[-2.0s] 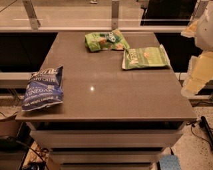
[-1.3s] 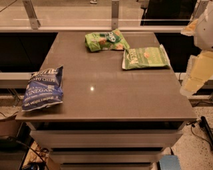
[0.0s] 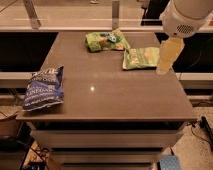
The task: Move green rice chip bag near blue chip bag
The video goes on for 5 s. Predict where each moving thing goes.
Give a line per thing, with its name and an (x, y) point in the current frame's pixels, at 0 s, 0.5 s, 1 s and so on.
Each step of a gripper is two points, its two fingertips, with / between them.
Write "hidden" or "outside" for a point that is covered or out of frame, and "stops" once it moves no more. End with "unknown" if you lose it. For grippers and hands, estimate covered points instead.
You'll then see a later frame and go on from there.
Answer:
robot gripper: (161, 72)/(160, 19) (153, 64)/(151, 16) (144, 57)/(141, 13) (143, 53)/(141, 10) (141, 49)/(139, 10) (133, 49)/(131, 12) (127, 49)/(124, 14) (121, 50)/(116, 18) (116, 51)/(111, 20) (112, 52)/(107, 20) (108, 53)/(103, 21)

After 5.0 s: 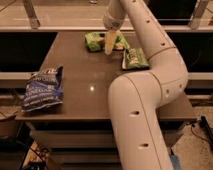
robot gripper: (108, 53)/(103, 21) (108, 53)/(103, 21) (107, 53)/(103, 23) (106, 55)/(102, 27) (106, 56)/(101, 31) (105, 52)/(101, 36) (103, 47)/(102, 41) stops

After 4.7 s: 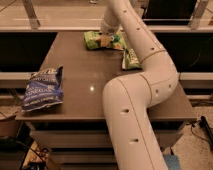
green rice chip bag: (105, 40) (106, 40) (106, 41) (106, 39) (106, 39) (106, 40) (108, 45) (108, 50) (106, 54) (101, 59) (98, 66)
robot gripper: (103, 47)/(102, 41) (103, 47)/(102, 41) (103, 48)/(102, 41) (102, 46)/(101, 40) (101, 46)/(100, 39) (100, 47)/(100, 40) (103, 52)/(102, 45) (104, 58)/(103, 51) (101, 63)/(100, 55) (96, 67)/(96, 60) (92, 74)/(92, 66)

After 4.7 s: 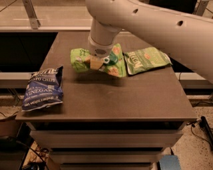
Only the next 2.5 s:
green rice chip bag: (100, 60) (97, 69) (94, 77) (92, 83) (93, 84) (94, 86)
robot gripper: (94, 69)/(95, 61) (91, 77)/(91, 69) (87, 85)/(88, 77) (85, 91)/(86, 82) (86, 95)/(87, 83) (86, 98)/(87, 84)

